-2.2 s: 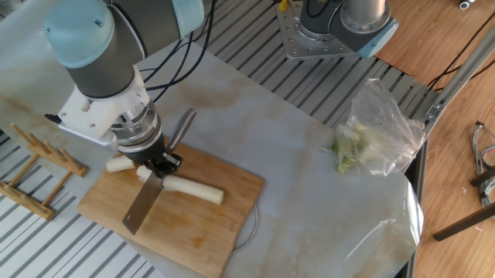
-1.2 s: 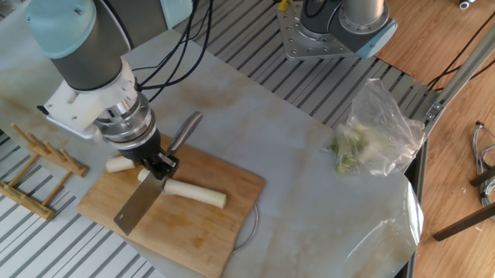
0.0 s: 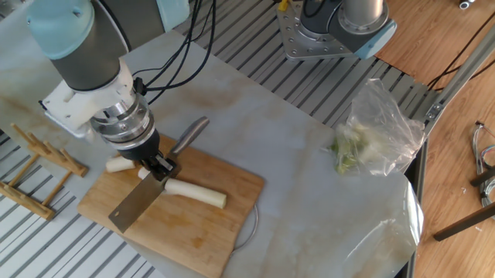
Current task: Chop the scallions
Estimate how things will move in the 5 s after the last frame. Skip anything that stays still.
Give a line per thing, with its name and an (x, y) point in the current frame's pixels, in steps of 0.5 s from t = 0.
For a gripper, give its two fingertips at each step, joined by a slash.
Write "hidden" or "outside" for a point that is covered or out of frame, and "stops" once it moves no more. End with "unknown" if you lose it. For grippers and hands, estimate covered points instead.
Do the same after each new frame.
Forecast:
long scallion stalk: (183, 188) (180, 185) (178, 183) (178, 183) (178, 181) (178, 181) (176, 182) (174, 183) (174, 184) (176, 182) (178, 178)
gripper: (162, 178)/(161, 177) (160, 171)/(160, 171) (158, 174)/(157, 174) (158, 167)/(157, 167) (157, 167)/(157, 167) (157, 165)/(157, 165) (153, 172)/(152, 172) (157, 179)/(156, 179) (159, 177)/(159, 177) (160, 171)/(160, 171) (160, 169)/(159, 169)

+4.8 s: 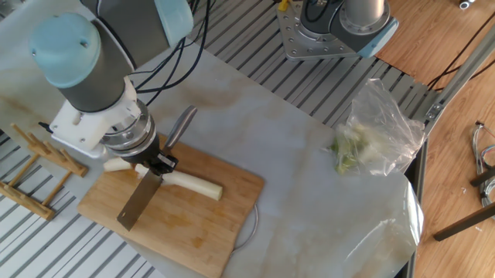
steel cleaver: (152, 174) (150, 170) (148, 175) (147, 179) (145, 181) (146, 181) (145, 183) (142, 187) (144, 190) (146, 190) (151, 187)
long scallion stalk: (179, 180) (178, 176) (177, 179) (176, 182) (175, 185) (175, 185) (174, 186) (172, 190) stops
gripper: (159, 172)/(159, 172) (158, 167)/(157, 167) (156, 174)/(156, 173) (155, 178)/(155, 177) (152, 180)/(151, 180) (153, 183)/(152, 183) (152, 183)/(151, 183) (150, 184)/(150, 184) (150, 187)/(150, 187) (154, 191)/(153, 190) (158, 185)/(158, 185)

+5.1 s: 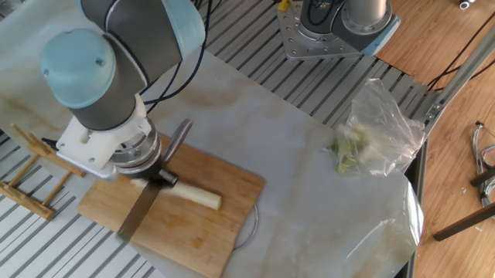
steel cleaver: (152, 186) (155, 181) (152, 180) (151, 180) (149, 176) (146, 179) (145, 180) (143, 182) (143, 183) (142, 185) (146, 188)
long scallion stalk: (176, 191) (182, 187) (179, 186) (178, 184) (177, 180) (177, 181) (176, 181) (175, 180) (174, 181) (174, 184) (177, 188)
gripper: (159, 182)/(159, 182) (160, 179)/(159, 178) (157, 179)/(157, 179) (156, 177)/(155, 177) (157, 175)/(157, 175) (156, 177)/(156, 177) (151, 177)/(151, 176) (153, 182)/(153, 182) (151, 180)/(150, 180) (148, 187)/(148, 187) (152, 187)/(152, 187)

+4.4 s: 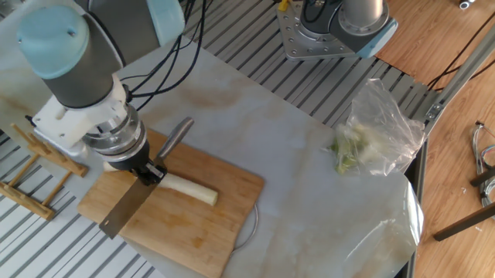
steel cleaver: (142, 185) (145, 187) (148, 188) (149, 181) (147, 180) (142, 188) (144, 195) (141, 194) (143, 188) (144, 184) (149, 176)
long scallion stalk: (173, 183) (177, 187) (178, 189) (177, 183) (175, 182) (173, 186) (179, 193) stops

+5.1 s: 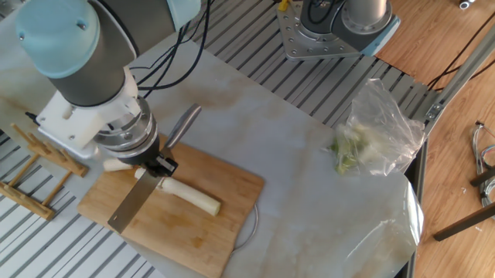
steel cleaver: (150, 174) (154, 173) (156, 174) (155, 178) (156, 179) (157, 176) (157, 172) (157, 169) (160, 163) stops
gripper: (157, 172)/(156, 172) (160, 170)/(159, 170) (163, 172)/(162, 172) (163, 176)/(162, 176) (162, 179)/(161, 179) (162, 174)/(162, 174) (163, 169)/(162, 169) (163, 168)/(163, 168) (165, 161)/(164, 161) stops

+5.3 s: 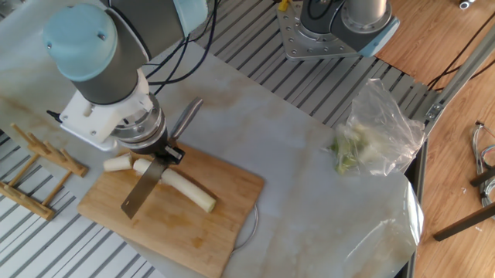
steel cleaver: (158, 164) (155, 169) (152, 174) (150, 178) (149, 182) (148, 183) (148, 184) (146, 187) (141, 193) stops
gripper: (164, 160)/(164, 160) (162, 165)/(161, 165) (158, 172)/(158, 172) (157, 175)/(157, 175) (155, 179)/(155, 179) (154, 181)/(154, 181) (156, 179)/(155, 179) (154, 183)/(153, 182) (148, 189)/(148, 189) stops

